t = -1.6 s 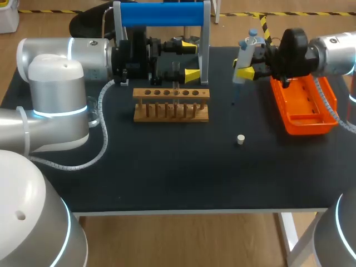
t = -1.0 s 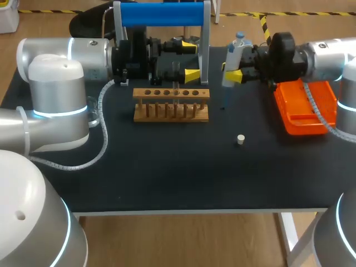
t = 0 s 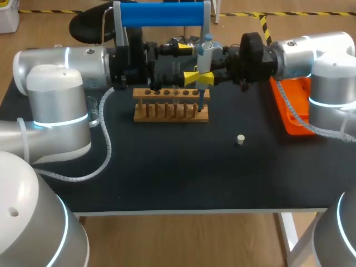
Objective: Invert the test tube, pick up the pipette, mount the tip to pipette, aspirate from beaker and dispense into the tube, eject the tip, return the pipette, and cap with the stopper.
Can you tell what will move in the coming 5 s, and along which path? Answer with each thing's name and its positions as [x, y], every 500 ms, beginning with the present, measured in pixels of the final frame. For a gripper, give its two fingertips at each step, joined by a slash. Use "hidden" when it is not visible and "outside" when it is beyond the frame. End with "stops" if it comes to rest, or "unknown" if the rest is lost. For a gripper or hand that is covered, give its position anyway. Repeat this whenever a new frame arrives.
white and blue pipette: [204, 69] [199, 69] [194, 69] [191, 70] stops
robot's left gripper: [194, 51]/[199, 72] [194, 50]/[199, 72] [194, 52]/[199, 71] [195, 55]/[198, 67] stops
robot's right gripper: [195, 78]/[193, 72] [188, 78]/[185, 72] [184, 78]/[182, 72] [182, 78]/[180, 72] [181, 79]/[179, 73] [181, 80]/[179, 74] [184, 84]/[178, 69] [209, 76]/[204, 57] [201, 58]/[205, 40] [187, 44]/[195, 26] [180, 37]/[189, 21]

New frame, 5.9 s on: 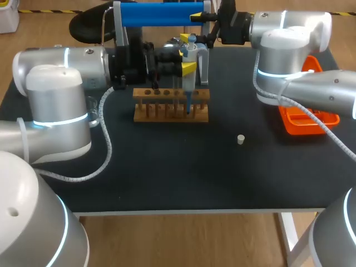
white and blue pipette: [190, 70] [155, 49] [126, 30] [127, 25] [133, 22] [136, 21] [137, 20] stops
robot's left gripper: [195, 57]/[196, 63] [155, 36]/[158, 41] [126, 16]/[131, 21] [127, 11]/[133, 15] [131, 7]/[138, 9] [134, 8]/[141, 10] [134, 9]/[142, 10] [133, 11]/[140, 12] [134, 9]/[141, 10] [133, 10]/[140, 10] [134, 13]/[141, 13]

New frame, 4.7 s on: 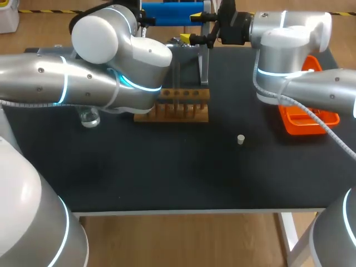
robot's left gripper: [134, 11]/[141, 11] [134, 14]/[141, 15] [134, 14]/[141, 15] [128, 12]/[150, 15] outside/[153, 2] outside/[158, 3] [140, 17]/[162, 35] [153, 39]/[166, 60] [155, 42]/[165, 63] [169, 57]/[175, 78] [181, 61]/[185, 81]

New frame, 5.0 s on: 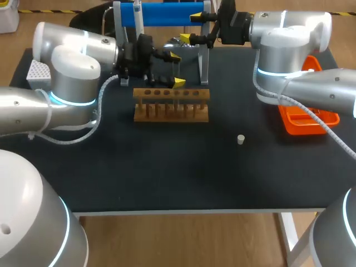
robot's left gripper: [181, 61]/[185, 81] [187, 67]/[189, 85] [185, 70]/[187, 88] stops
robot's right gripper: [179, 36]/[188, 19] [179, 36]/[188, 19] [179, 36]/[188, 19] [179, 36]/[188, 19] [179, 36]/[188, 19] [179, 36]/[188, 19] [184, 37]/[194, 20] [217, 64]/[228, 46] [248, 118]/[259, 99] [259, 149]/[269, 129] [250, 157]/[261, 137]

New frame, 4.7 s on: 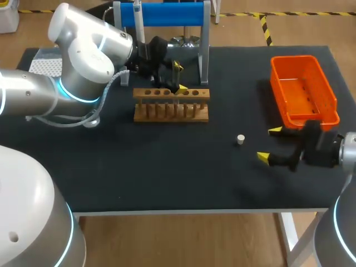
robot's right gripper: [256, 154]/[266, 134] [246, 157]/[258, 139] [241, 153]/[252, 137] [239, 148]/[248, 135] [236, 147]/[245, 134] [234, 144]/[243, 133] [233, 141]/[241, 132] [233, 141]/[239, 133] [233, 140]/[239, 134] stops

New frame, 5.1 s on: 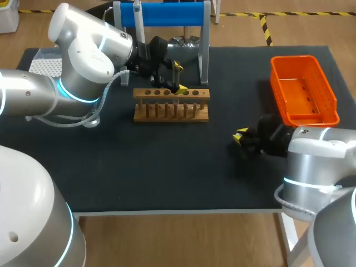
small white stopper: [239, 137] [234, 119] [228, 101] [226, 94] [223, 87] [209, 72] [195, 58] [188, 56] [182, 56] [179, 57] [178, 58]
robot's right gripper: [233, 137]/[236, 134] [227, 121]/[230, 117] [221, 102]/[223, 98] [222, 102]/[223, 98] [216, 89]/[217, 85] [202, 70]/[202, 66] [189, 62]/[189, 58] [182, 60]/[181, 56] [176, 59]/[176, 55] [174, 61]/[173, 57] [173, 62]/[173, 58]

